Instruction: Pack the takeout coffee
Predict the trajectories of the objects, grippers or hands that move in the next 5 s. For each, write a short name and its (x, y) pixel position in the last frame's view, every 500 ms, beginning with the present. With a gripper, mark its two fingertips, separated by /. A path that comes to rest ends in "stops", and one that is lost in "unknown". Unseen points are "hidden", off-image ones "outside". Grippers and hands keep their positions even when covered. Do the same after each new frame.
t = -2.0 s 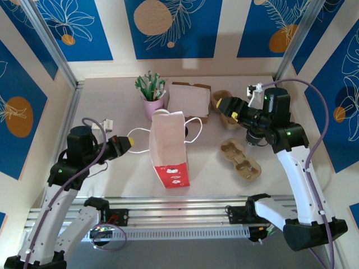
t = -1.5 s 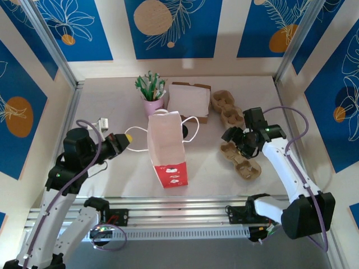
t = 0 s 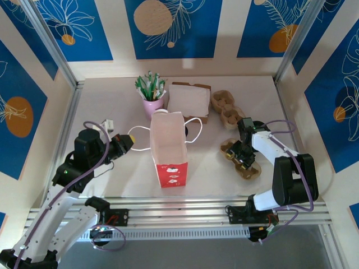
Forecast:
red paper bag with white handles: (169, 149) (168, 149) (168, 149) (169, 149) (173, 148) (179, 147) (184, 147) (185, 147) (187, 148) stops
brown pulp cup carrier: (241, 160) (239, 159) (241, 155) (242, 144) (232, 132) (215, 122) (187, 124) (183, 124) (186, 128) (185, 132) (185, 133)
robot's left gripper: (134, 138)/(134, 138) (133, 139)/(133, 139) (133, 139)/(133, 139) (134, 139)/(134, 139) (138, 134)/(138, 134) (146, 135)/(146, 135) (150, 137)/(150, 137) (152, 140)/(152, 140) (154, 142)/(154, 142) (155, 144)/(155, 144) (154, 145)/(154, 145)
robot's right gripper: (232, 156)/(242, 165) (233, 157)/(241, 163) (235, 155)/(242, 162) (239, 144)/(245, 150) (235, 126)/(241, 133) (218, 122)/(225, 126) (185, 124)/(193, 128) (181, 123)/(188, 130) (184, 124)/(190, 132) (182, 129)/(188, 136) (181, 127)/(186, 135)

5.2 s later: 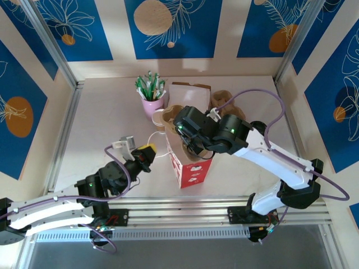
brown pulp cup carrier: (185, 133) (187, 137) (188, 141) (190, 145) (189, 149) (189, 151) (187, 152) stops
robot's left gripper: (154, 145)/(154, 145) (154, 145)/(154, 145) (154, 147)/(154, 147) (154, 147)/(154, 147) (154, 147)/(154, 147) (155, 148)/(155, 148) (155, 148)/(155, 148) (154, 147)/(154, 147) (151, 147)/(156, 148) (138, 136)/(154, 140) (141, 127)/(158, 134)
robot's right gripper: (182, 129)/(187, 136) (183, 134)/(189, 141) (186, 137)/(192, 144) (186, 140)/(192, 147) (186, 141)/(192, 148) (187, 143)/(192, 150) (185, 142)/(192, 151) (183, 135)/(192, 146) (171, 117)/(185, 124) (194, 117)/(212, 116) (242, 118)/(264, 127)

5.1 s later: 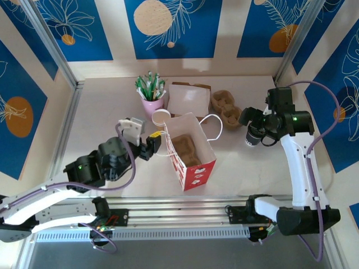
robot's left gripper: (144, 126)/(158, 132) (154, 131)/(154, 131) (153, 126)/(153, 126) (153, 117)/(153, 117) (143, 124)/(154, 126) (149, 132)/(159, 134) (159, 138)/(163, 138) (164, 133)/(164, 133) (164, 130)/(164, 130) stops
robot's right gripper: (244, 120)/(266, 129) (248, 124)/(271, 131) (250, 127)/(272, 134) (248, 129)/(269, 134) (250, 127)/(271, 132) (249, 128)/(270, 132) (248, 128)/(269, 132) (250, 128)/(271, 132) (250, 126)/(271, 132) (251, 125)/(271, 132) (248, 127)/(268, 133)

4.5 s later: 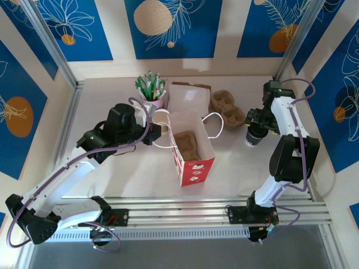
black lidded coffee cup: (256, 133) (256, 133) (256, 133) (255, 133) (254, 132) (255, 128) (256, 125) (240, 126) (220, 129) (201, 131) (192, 136)
robot's right gripper: (251, 125)/(271, 131) (248, 127)/(268, 133) (248, 127)/(268, 133) (247, 126)/(266, 133) (246, 126)/(264, 132) (247, 127)/(265, 132) (250, 120)/(268, 126) (249, 109)/(269, 114) (234, 106)/(254, 106) (196, 129)/(215, 121) (179, 134)/(197, 124)

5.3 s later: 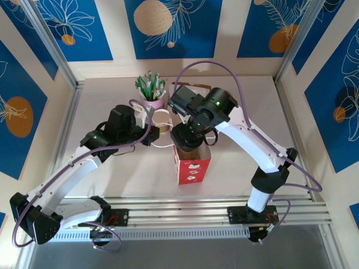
black lidded coffee cup: (188, 140) (192, 145) (193, 148) (192, 149) (191, 150) (192, 151) (193, 151) (194, 154) (194, 156) (194, 157) (194, 159)
robot's right gripper: (180, 140)/(197, 130) (185, 145)/(201, 135) (187, 150)/(202, 139) (184, 152)/(199, 142) (183, 153)/(199, 144) (184, 156)/(200, 148) (184, 159)/(200, 151) (185, 161)/(200, 154) (186, 164)/(202, 158) stops

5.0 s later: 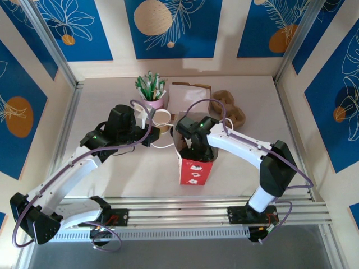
robot's left gripper: (160, 131)/(160, 131) (160, 132)/(161, 132) (161, 132)/(161, 132) (161, 132)/(161, 132) (161, 132)/(161, 132) (161, 132)/(161, 132) (161, 132)/(162, 133) (162, 133)/(162, 133) (160, 132)/(163, 133) (157, 129)/(165, 132) (146, 113)/(160, 119)
robot's right gripper: (186, 166)/(202, 161) (186, 165)/(201, 160) (185, 164)/(201, 159) (185, 166)/(203, 159) (184, 163)/(204, 156) (183, 159)/(203, 151) (182, 151)/(202, 142) (180, 136)/(201, 127) (189, 122)/(212, 114) (199, 121)/(220, 117) (203, 122)/(225, 119)

